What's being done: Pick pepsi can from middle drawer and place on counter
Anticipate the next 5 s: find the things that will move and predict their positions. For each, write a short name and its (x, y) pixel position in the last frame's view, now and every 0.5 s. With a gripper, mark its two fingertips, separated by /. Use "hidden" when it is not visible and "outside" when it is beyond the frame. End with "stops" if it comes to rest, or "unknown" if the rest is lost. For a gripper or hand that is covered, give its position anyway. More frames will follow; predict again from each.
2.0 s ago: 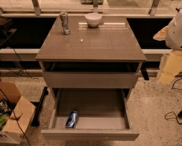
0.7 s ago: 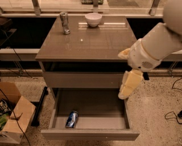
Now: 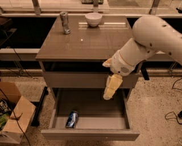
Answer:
robot gripper: (107, 98)/(103, 65) (103, 100)/(101, 68) (96, 105)/(94, 75) (89, 111)/(86, 83) (84, 116)/(81, 89) (84, 117)/(81, 91) (82, 120)/(80, 94) (80, 121)/(77, 96) (78, 123)/(75, 99) (77, 126)/(73, 103) (74, 128)/(71, 107)

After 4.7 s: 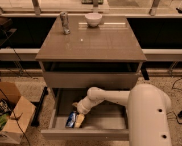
blue pepsi can: (72, 120) (70, 121) (67, 123) (65, 124) (66, 121) (72, 118) (81, 112) (90, 102) (96, 85) (97, 61) (101, 40)
robot gripper: (76, 127)/(73, 104) (74, 128)/(70, 109) (71, 130)/(67, 113) (69, 129)/(65, 116) (70, 126)/(67, 114) (74, 123)/(73, 111) (83, 118)/(84, 105) (92, 109)/(94, 95) (97, 93)/(99, 78) (98, 69)/(101, 54) (101, 48)/(105, 31)

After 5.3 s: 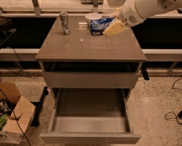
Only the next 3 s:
blue pepsi can: (104, 26) (105, 19) (104, 19) (101, 26) (98, 33) (97, 38) (96, 40)
robot gripper: (104, 34)/(109, 17) (106, 27)/(111, 10) (104, 27)/(109, 10) (101, 33)/(106, 18) (98, 39)/(104, 25) (96, 43)/(102, 31) (96, 45)/(101, 33)

